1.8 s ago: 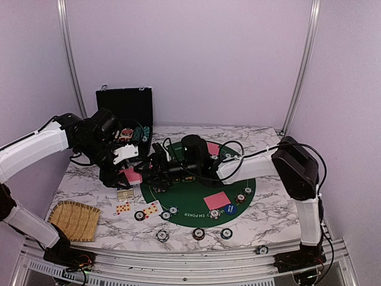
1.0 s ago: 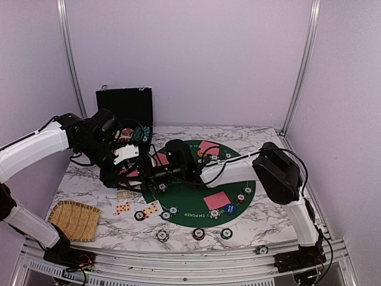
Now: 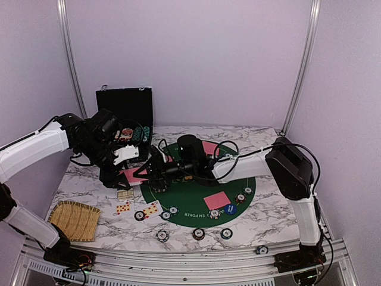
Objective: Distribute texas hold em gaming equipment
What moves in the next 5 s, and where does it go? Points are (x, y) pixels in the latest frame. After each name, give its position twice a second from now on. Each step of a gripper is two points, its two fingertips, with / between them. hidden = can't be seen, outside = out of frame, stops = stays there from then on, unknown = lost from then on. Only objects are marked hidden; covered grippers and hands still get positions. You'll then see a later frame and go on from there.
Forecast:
red-backed playing card: (136, 175) (137, 174) (140, 175) (146, 174) (166, 179) (202, 192) (212, 192) (213, 195) stops
robot's right gripper: (135, 175)/(140, 182) (139, 174)/(141, 177) (143, 175)/(145, 178) (150, 174)/(151, 175) (168, 178)/(168, 178) (205, 191)/(205, 191) (214, 192)/(215, 192) (217, 193)/(226, 194) (196, 168)/(208, 174) (145, 173)/(154, 184) (133, 172)/(141, 183)

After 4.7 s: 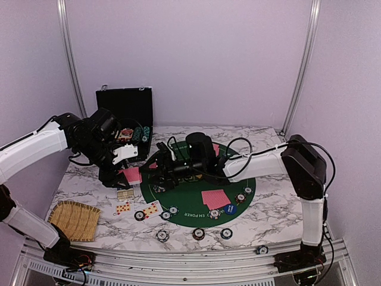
robot's right gripper: (140, 171)/(148, 182) (128, 174)/(136, 185) (124, 177)/(132, 188) (135, 175)/(141, 182) (141, 174)/(143, 178) (146, 173)/(146, 174) (145, 171)/(149, 179) (135, 172)/(141, 182) (132, 179)/(138, 187) (142, 176)/(145, 181) (142, 174)/(143, 177)

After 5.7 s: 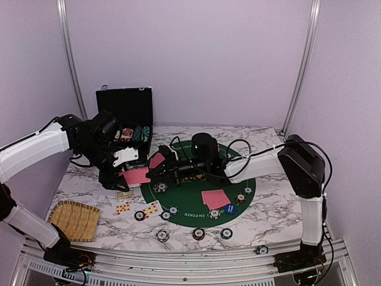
red-backed number card: (137, 176) (148, 171) hidden hidden hidden hidden hidden (180, 175) stops
robot's right gripper: (148, 176)/(148, 176) (158, 171)/(158, 171) (170, 167)/(170, 167) (184, 149)/(184, 149) (193, 160)/(193, 160) (182, 175)/(182, 175) (183, 188)/(188, 174) (193, 160)/(206, 153) (181, 171)/(190, 170) (175, 172)/(188, 174) (145, 170)/(155, 179)

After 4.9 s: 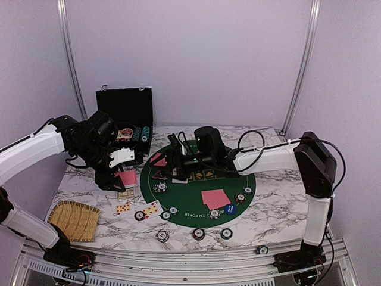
red-backed face card: (126, 178) (126, 178) (127, 177) (129, 176) (132, 176) (133, 176) (133, 176) (143, 172) hidden hidden hidden
robot's right gripper: (151, 166)/(161, 174) (133, 173)/(142, 184) (123, 175)/(131, 186) (121, 177)/(129, 189) (130, 176)/(137, 187) (136, 174)/(139, 179) (140, 175)/(140, 176) (149, 172)/(149, 172) (176, 157)/(176, 157) (193, 143)/(193, 143) (191, 161)/(191, 161)

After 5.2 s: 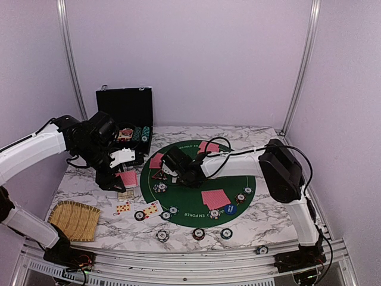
robot's right gripper: (188, 170)/(188, 170) (187, 183)/(190, 171) (183, 167)/(197, 146) (194, 136)/(216, 131) (167, 151)/(183, 156) (148, 162)/(162, 172) (139, 164)/(151, 176) (130, 172)/(142, 184) (119, 175)/(130, 188) (120, 175)/(131, 188) (128, 173)/(135, 183)

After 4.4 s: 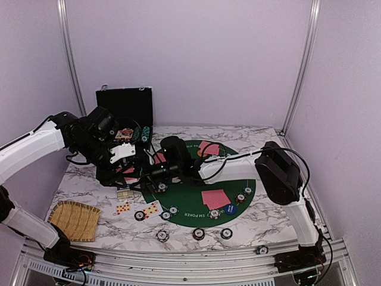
red-backed playing card: (127, 173) (131, 173) (132, 173) (133, 173) (134, 173) (137, 172) (143, 170) (170, 146) hidden hidden hidden
robot's right gripper: (119, 175)/(131, 188) (128, 173)/(135, 184) (133, 173)/(139, 181) (136, 173)/(139, 178) (140, 172)/(140, 172) (143, 171)/(143, 171) (151, 167)/(151, 167) (173, 148)/(173, 148) (193, 153)/(193, 153) (196, 167)/(196, 167) (194, 177)/(196, 171)

